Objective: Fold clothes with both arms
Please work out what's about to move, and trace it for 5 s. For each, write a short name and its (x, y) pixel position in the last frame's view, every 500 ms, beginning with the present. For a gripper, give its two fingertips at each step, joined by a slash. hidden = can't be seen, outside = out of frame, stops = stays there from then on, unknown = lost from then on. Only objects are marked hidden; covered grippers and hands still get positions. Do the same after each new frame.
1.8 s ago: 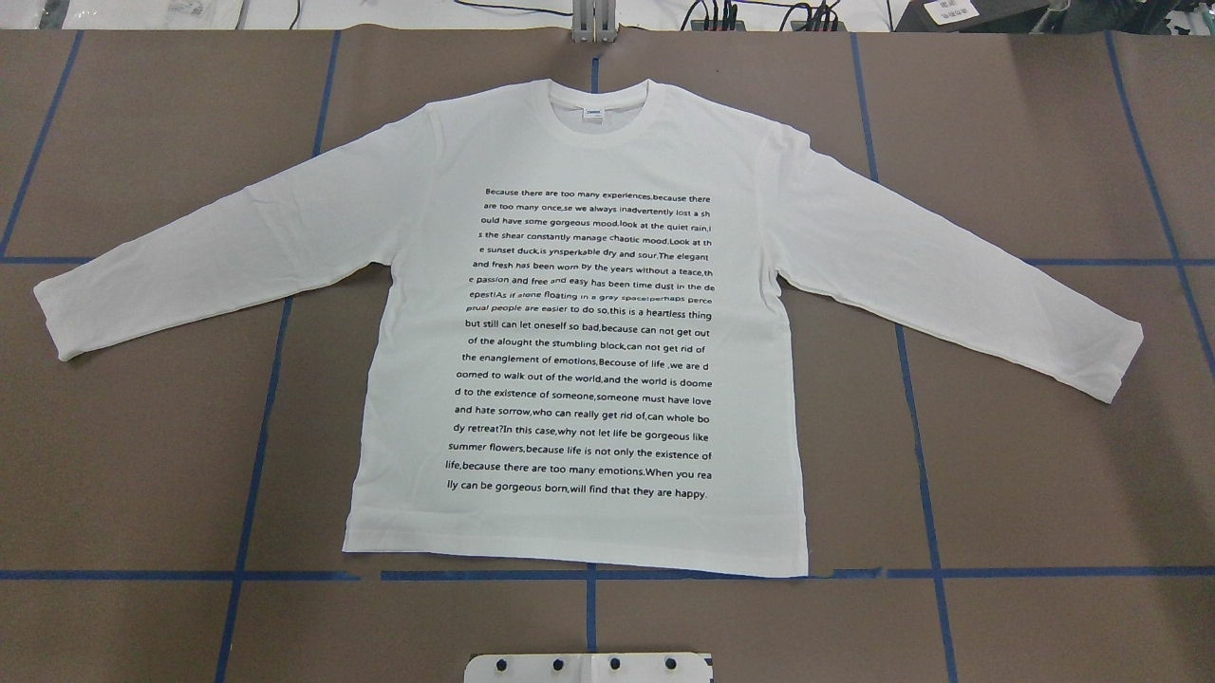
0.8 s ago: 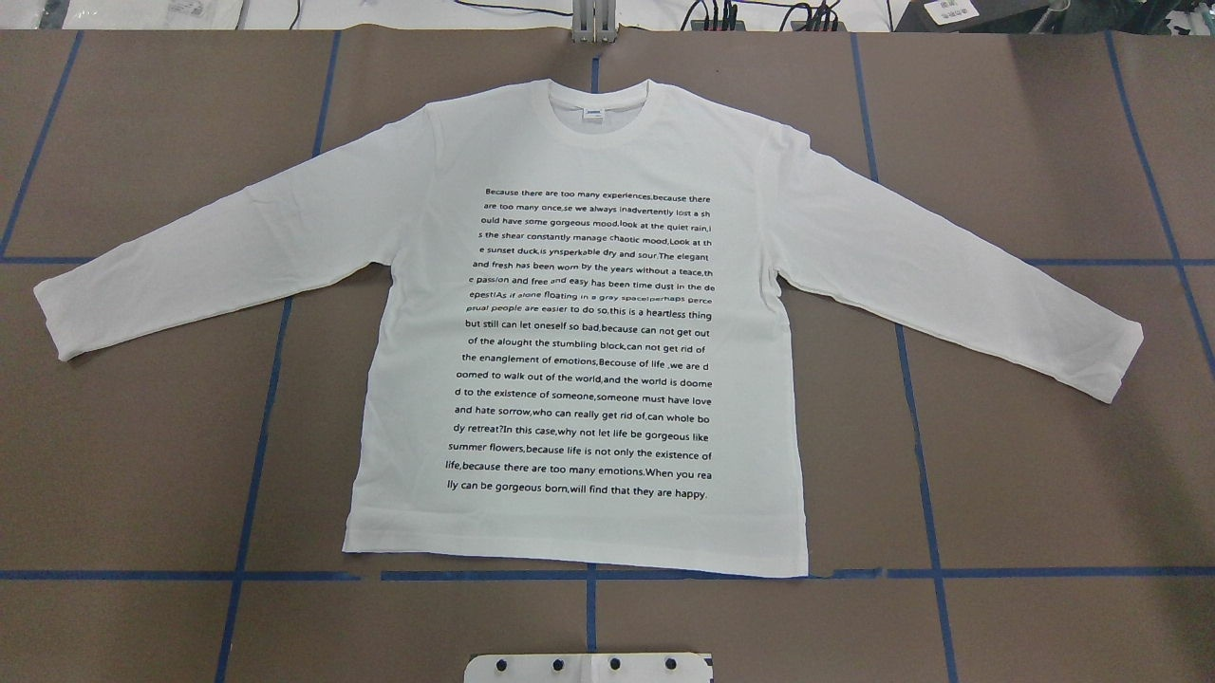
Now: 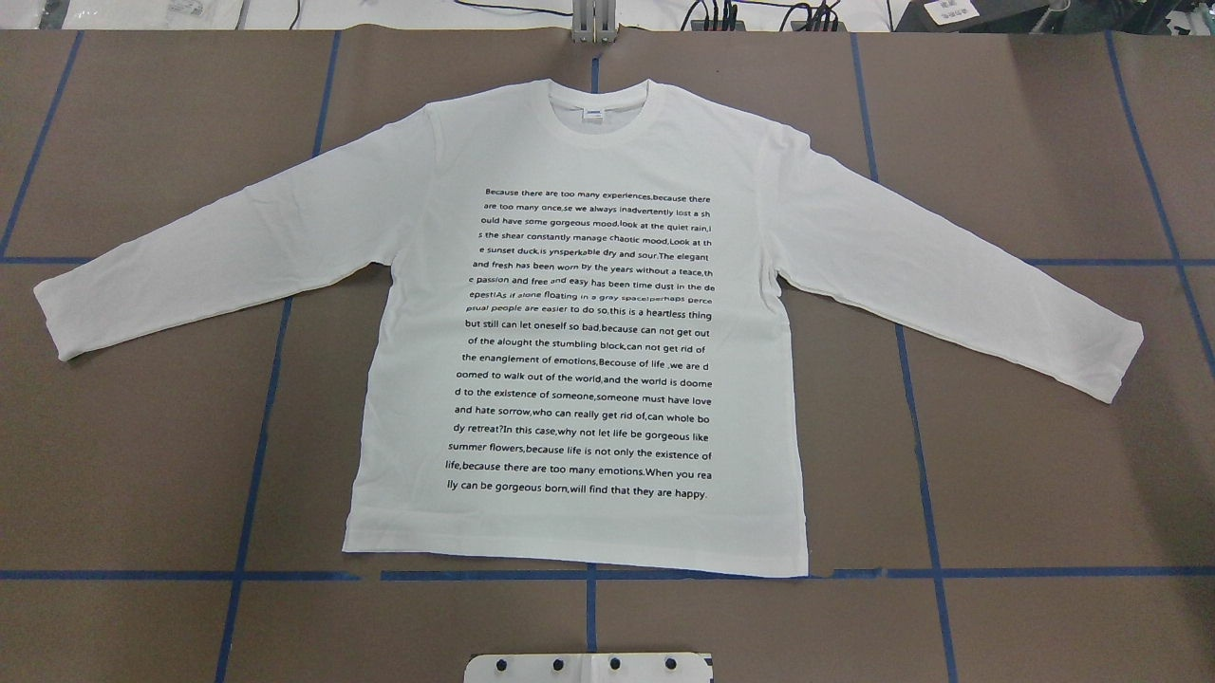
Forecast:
white long-sleeve printed shirt: (585, 315) (585, 315) (585, 315) (585, 315) (585, 315) (588, 316) (590, 317) (588, 312) (576, 310) (559, 313) (551, 318)
robot's right gripper: outside (1168, 306)/outside (1132, 341)/(1184, 336) (1116, 344)/(1160, 339) (1117, 340)/(1156, 336) (1134, 339)/(1136, 338) (1127, 313)/(1129, 313) (1111, 225)/(1112, 225) (996, 92)/(998, 92) (742, 54)/(744, 54) (547, 96)/(549, 97)

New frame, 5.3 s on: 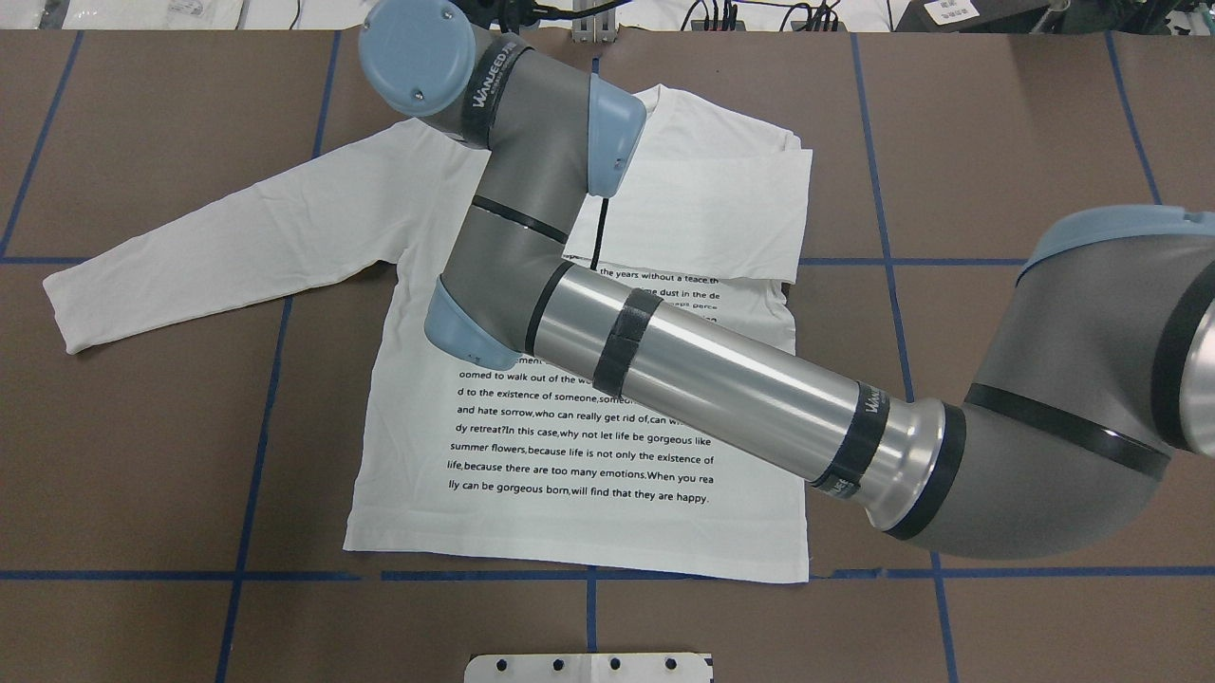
robot's left gripper: outside outside outside outside outside outside/(37, 357) (36, 322)/(82, 361) (60, 331)/(95, 363) (73, 326)/(107, 356) (78, 330)/(104, 353) (84, 338)/(92, 344)
robot's right gripper: (499, 131)/(507, 133) (459, 116)/(511, 129) (537, 80)/(614, 87) (788, 84)/(865, 75) (1032, 132)/(1101, 109) (1078, 153)/(1146, 127) stops

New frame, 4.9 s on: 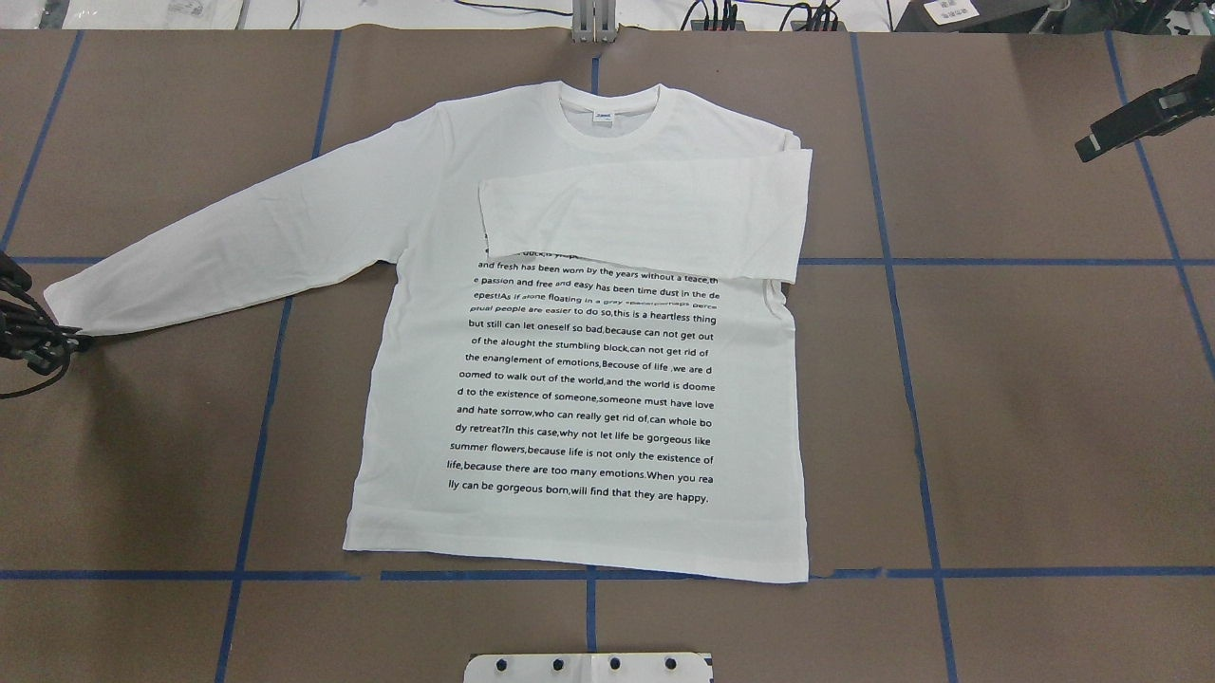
white long-sleeve printed shirt: (549, 323) (551, 322) (557, 321) (570, 324) (587, 334) (592, 339) stops
robot's left gripper: (82, 337)/(94, 348) (89, 322)/(91, 323) (102, 209)/(104, 210) (271, 88)/(273, 88) (522, 118)/(524, 118) (643, 189)/(646, 189) (680, 232)/(702, 231) (565, 223)/(635, 237) (391, 164)/(457, 193) (281, 139)/(341, 179) (273, 139)/(333, 178)
robot's right gripper: (1081, 153)/(1151, 128) (1081, 154)/(1150, 129) (1082, 157)/(1152, 132) (1085, 160)/(1154, 136) (1089, 166)/(1160, 142) (1093, 166)/(1163, 143) (1088, 162)/(1159, 139) (943, 146)/(1018, 132) (712, 172)/(788, 163) (602, 195)/(668, 188) (614, 226)/(655, 219)

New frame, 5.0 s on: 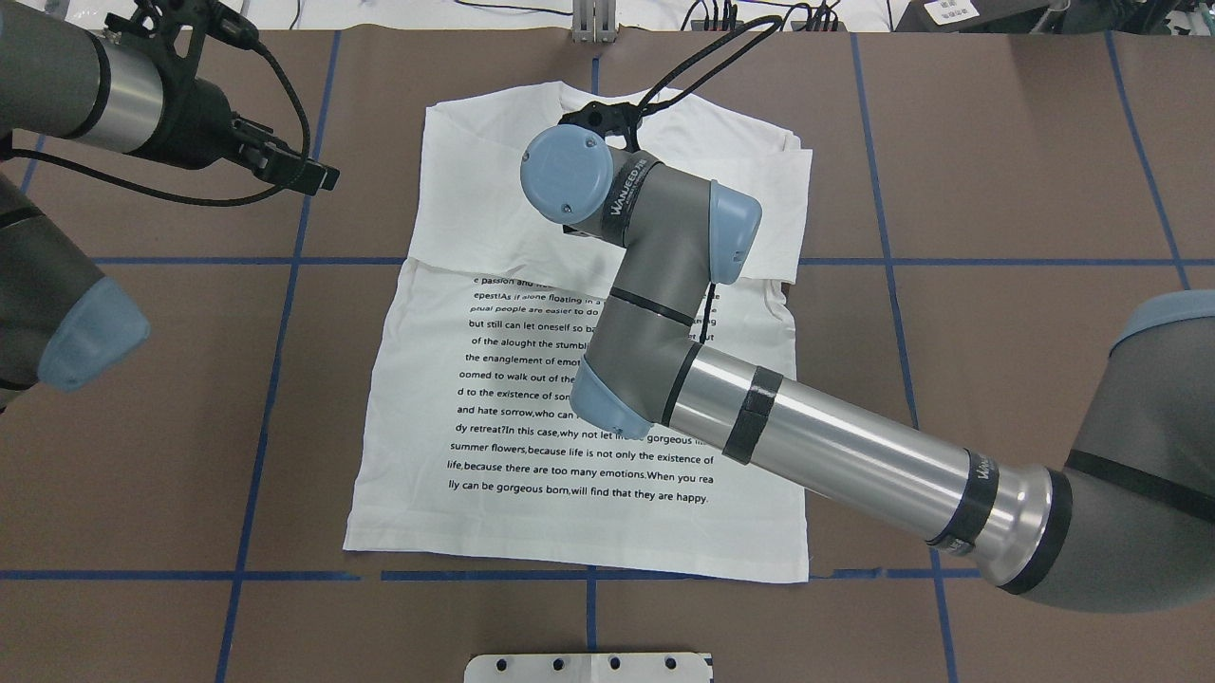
robot's left gripper: (273, 139)/(333, 178) (272, 139)/(333, 178) (273, 140)/(333, 179) (272, 140)/(333, 179) (273, 141)/(334, 180) (274, 140)/(335, 180) (274, 140)/(335, 179) (274, 140)/(335, 179) (275, 141)/(336, 180) (265, 158)/(330, 188) (256, 267)/(324, 282)
robot's right gripper: (615, 228)/(656, 221) (624, 242)/(664, 235) (628, 249)/(663, 242) (634, 252)/(662, 247) (637, 254)/(659, 250) (652, 249)/(653, 249) (710, 234)/(711, 234) (761, 239)/(762, 239) (755, 235)/(782, 228) (716, 232)/(789, 222) (730, 337)/(809, 341)

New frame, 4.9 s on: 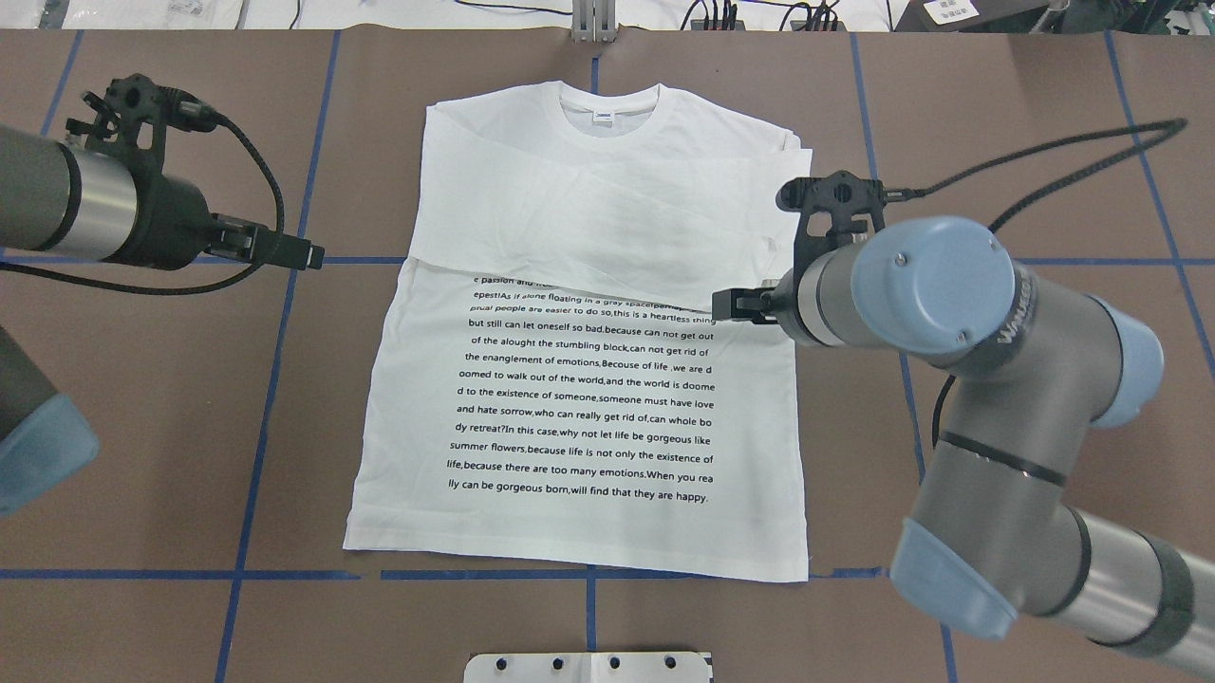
robot's left gripper: (254, 240)/(322, 257) (297, 378)/(369, 384) (331, 468)/(402, 470) (335, 501)/(405, 505) (343, 519)/(404, 524) (349, 527)/(402, 532) (364, 528)/(391, 531) (381, 524)/(383, 524) (389, 524)/(391, 524) stops
robot's right gripper: (730, 310)/(809, 311) (740, 428)/(821, 435) (743, 446)/(825, 452) (743, 447)/(824, 452) (743, 447)/(824, 452) (743, 446)/(825, 452) (744, 445)/(825, 451) (743, 462)/(824, 468) (749, 527)/(823, 538) (757, 546)/(816, 553) (764, 545)/(822, 552)

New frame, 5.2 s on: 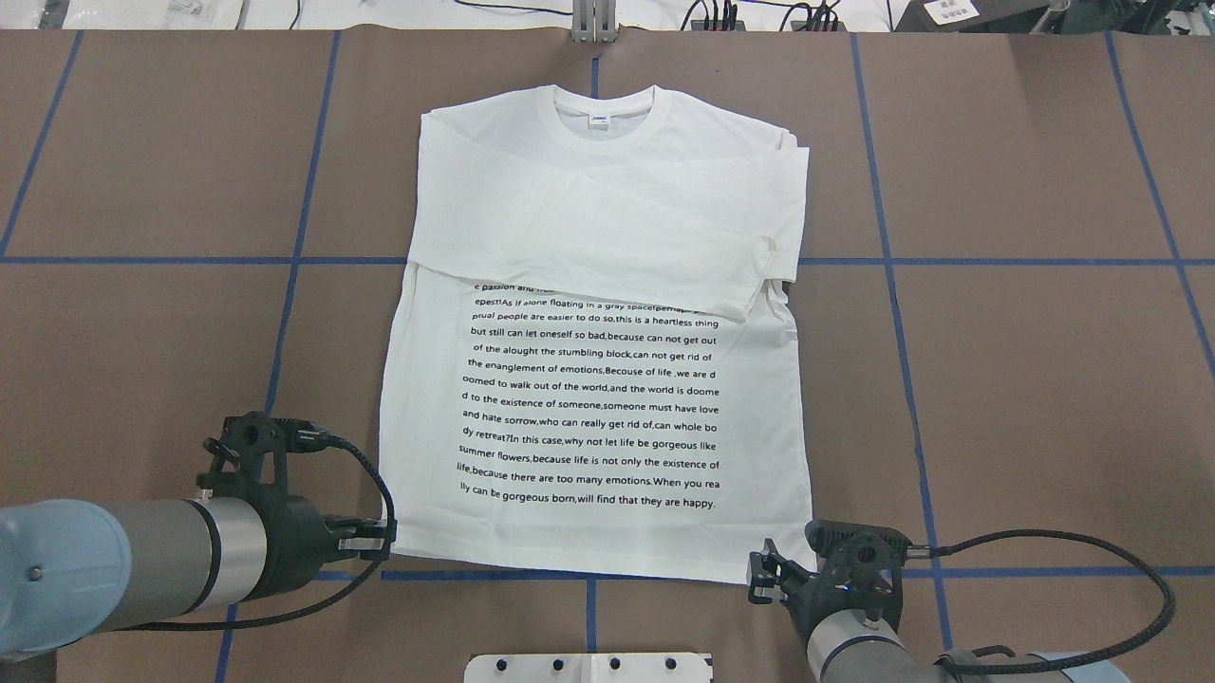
white long-sleeve printed shirt: (600, 343) (600, 343) (600, 343) (600, 343) (600, 345) (595, 358) (577, 400) (565, 404) (563, 344) (558, 326) (552, 308)
robot's left gripper: (392, 526)/(394, 526) (392, 526)/(395, 527) (393, 526)/(395, 527) (393, 526)/(395, 526) (394, 526)/(396, 526) (386, 529)/(388, 529) (274, 545)/(276, 545) (279, 503)/(282, 503) (300, 309)/(302, 309) (299, 187)/(301, 187) (342, 168)/(344, 168)
robot's right gripper: (766, 546)/(823, 552) (770, 548)/(821, 554) (770, 555)/(817, 559) (776, 557)/(811, 559) (793, 555)/(794, 555) (818, 546)/(818, 546) (880, 531)/(880, 531) (893, 480)/(893, 480) (839, 356)/(839, 356) (795, 233)/(795, 233) (741, 179)/(741, 179)

